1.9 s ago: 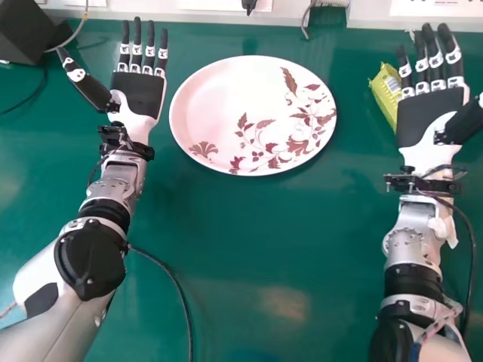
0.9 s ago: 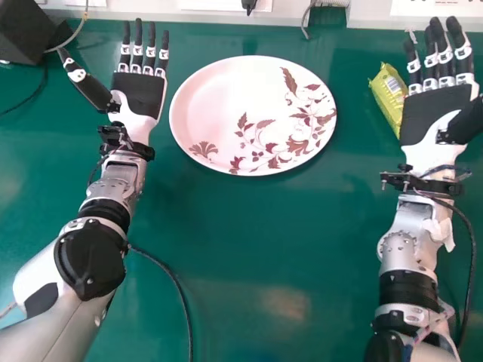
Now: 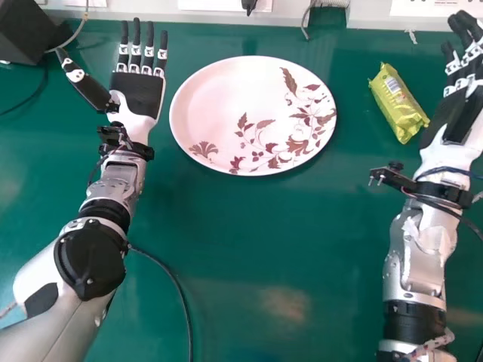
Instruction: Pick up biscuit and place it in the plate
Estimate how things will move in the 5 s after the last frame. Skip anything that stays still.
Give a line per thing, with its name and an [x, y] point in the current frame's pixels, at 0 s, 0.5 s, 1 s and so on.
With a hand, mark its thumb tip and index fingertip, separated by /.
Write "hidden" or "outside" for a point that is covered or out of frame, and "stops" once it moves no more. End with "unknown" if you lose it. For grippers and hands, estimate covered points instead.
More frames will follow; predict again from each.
right robot hand: [481, 41]/[460, 13] [447, 13]/[439, 10] [415, 17]/[422, 15] [382, 26]/[405, 22] [351, 46]/[392, 33] [345, 48]/[395, 26] [347, 59]/[402, 33] [356, 70]/[412, 46] [366, 77]/[424, 55] [369, 81]/[425, 60] [364, 87]/[417, 65]

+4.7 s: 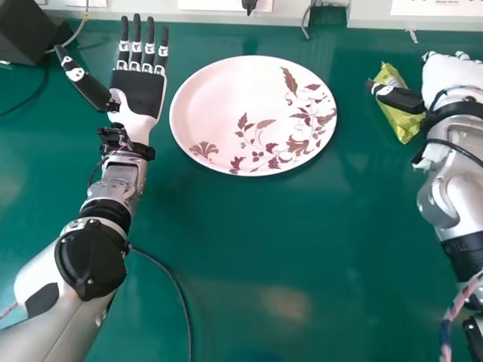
left robot hand: [57, 46]/[125, 17] [57, 46]/[124, 17] [57, 46]/[124, 17] [56, 46]/[124, 17] [56, 45]/[123, 16] [56, 45]/[124, 15] [56, 45]/[124, 14] [57, 44]/[125, 13] [58, 47]/[125, 14] [56, 57]/[119, 19] [59, 64]/[118, 27]
right robot hand: [368, 83]/[422, 62] [362, 90]/[414, 67] [357, 96]/[406, 73] [354, 99]/[400, 76] [356, 101]/[403, 77] [362, 106]/[410, 83] [363, 114]/[410, 90] [363, 117]/[409, 92] [363, 115]/[409, 92] [364, 113]/[407, 92] [375, 103]/[407, 93]

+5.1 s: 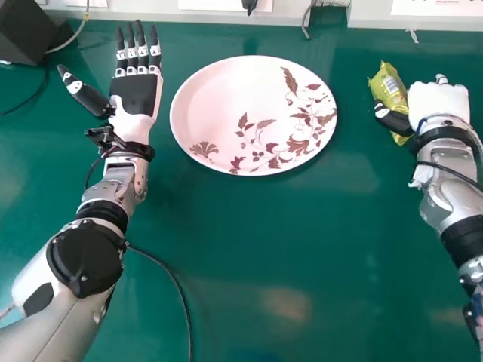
yellow biscuit packet: [395, 103] [394, 103] [398, 97] [393, 83] [387, 68] [380, 53] [353, 51] [326, 46] [307, 49] [289, 61] [278, 72]
right robot hand: [377, 101]/[408, 94] [377, 100]/[407, 93] [380, 95]/[412, 87] [376, 81]/[409, 72] [369, 66]/[405, 56] [362, 51]/[401, 39] [336, 51]/[373, 36] [309, 47]/[346, 32] [291, 52]/[326, 35] [274, 63]/[306, 46] [263, 75]/[292, 59]

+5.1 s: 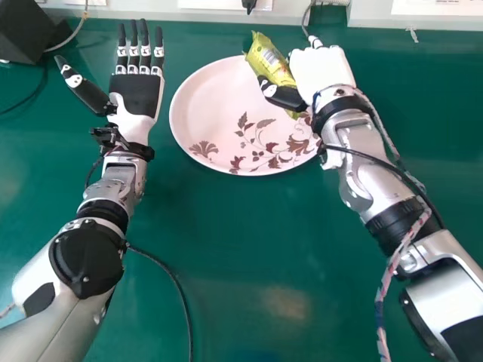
yellow biscuit packet: [275, 75] [274, 86] [273, 92] [271, 90] [266, 93] [262, 94] [256, 96] [249, 98] [243, 99] [244, 100] [249, 100]
white floral plate: [253, 115] [253, 115] [252, 115] [250, 115] [248, 115] [243, 116] [236, 116] [229, 115] [228, 114] [231, 114] [233, 113]
left robot hand: [57, 57]/[122, 24] [57, 56]/[121, 25] [57, 56]/[121, 24] [57, 55]/[121, 23] [61, 54]/[125, 19] [57, 52]/[121, 18] [53, 50]/[118, 15] [54, 47]/[120, 13] stops
right robot hand: [261, 77]/[289, 61] [260, 88]/[287, 71] [259, 94]/[285, 77] [257, 92]/[283, 77] [254, 94]/[279, 78] [250, 95]/[275, 80] [238, 101]/[268, 81] [221, 110]/[259, 82] [213, 111]/[250, 84] [213, 105]/[249, 84] [223, 91]/[259, 76]

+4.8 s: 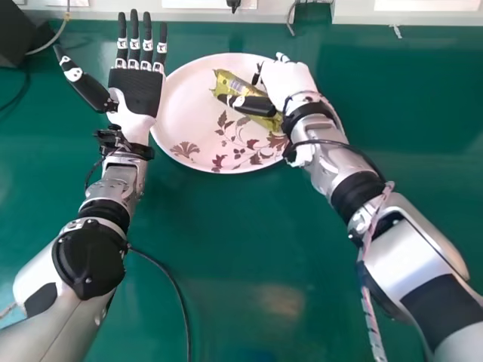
right robot hand: [219, 97]/[254, 83] [229, 82]/[267, 65] [239, 67]/[280, 48] [250, 52]/[294, 30] [272, 33]/[319, 15] [293, 19]/[339, 7] [334, 0]/[351, 4] [377, 0]/[360, 27] [421, 13]/[384, 16] [465, 26]/[408, 5] [481, 41]/[415, 5]

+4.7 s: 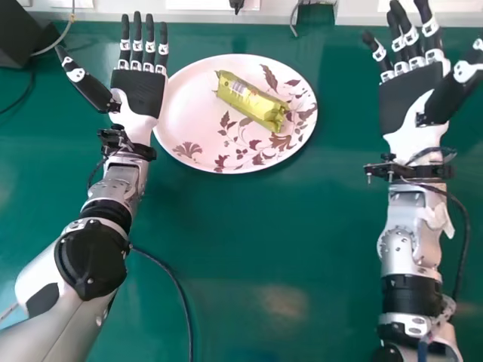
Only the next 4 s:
left robot hand: [57, 46]/[125, 15] [60, 44]/[128, 14] [61, 42]/[130, 13] [61, 42]/[130, 11] [61, 41]/[130, 10] [63, 40]/[132, 9] [65, 41]/[135, 12] [71, 43]/[140, 16] [77, 46]/[145, 20]
right robot hand: [481, 32]/[417, 0] [481, 48]/[414, 8] [481, 55]/[413, 11] [481, 56]/[414, 11] [481, 57]/[416, 11] [481, 61]/[418, 13] [481, 69]/[415, 22] [481, 75]/[414, 28] [481, 77]/[417, 26]

